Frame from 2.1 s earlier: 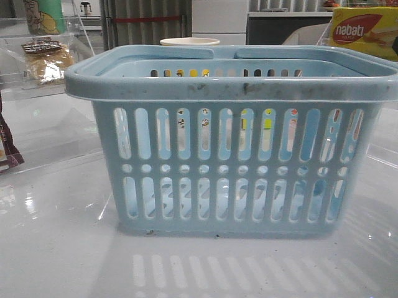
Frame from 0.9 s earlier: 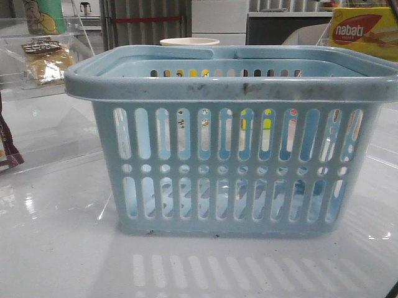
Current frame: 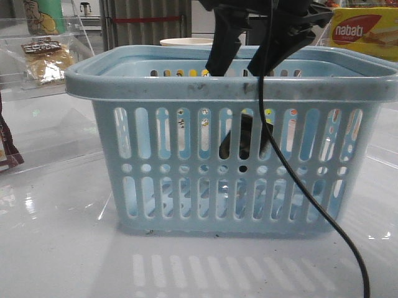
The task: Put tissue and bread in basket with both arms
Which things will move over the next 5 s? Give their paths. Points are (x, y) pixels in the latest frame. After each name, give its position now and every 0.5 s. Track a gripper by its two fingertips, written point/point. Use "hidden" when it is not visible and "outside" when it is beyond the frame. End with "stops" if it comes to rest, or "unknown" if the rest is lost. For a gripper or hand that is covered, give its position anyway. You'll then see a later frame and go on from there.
bread in clear wrapper: (49, 62) (49, 62) (49, 62) (49, 62) (49, 62) (49, 62) (49, 62) (52, 56) (43, 36) hidden (200, 34)
small black tissue pack: (246, 140) (261, 175) stops
left gripper: outside outside outside outside outside (2, 59)/(38, 60) (14, 68)/(58, 66) (24, 60)/(44, 58) (11, 35)/(28, 33) outside (179, 12)/(200, 9)

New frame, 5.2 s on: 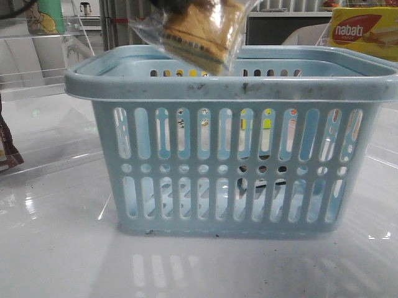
bread in clear wrapper: (200, 34) (182, 159) (183, 163) stops
left gripper: (179, 12)/(200, 9) (159, 48)/(198, 56) outside outside outside outside outside outside outside outside outside

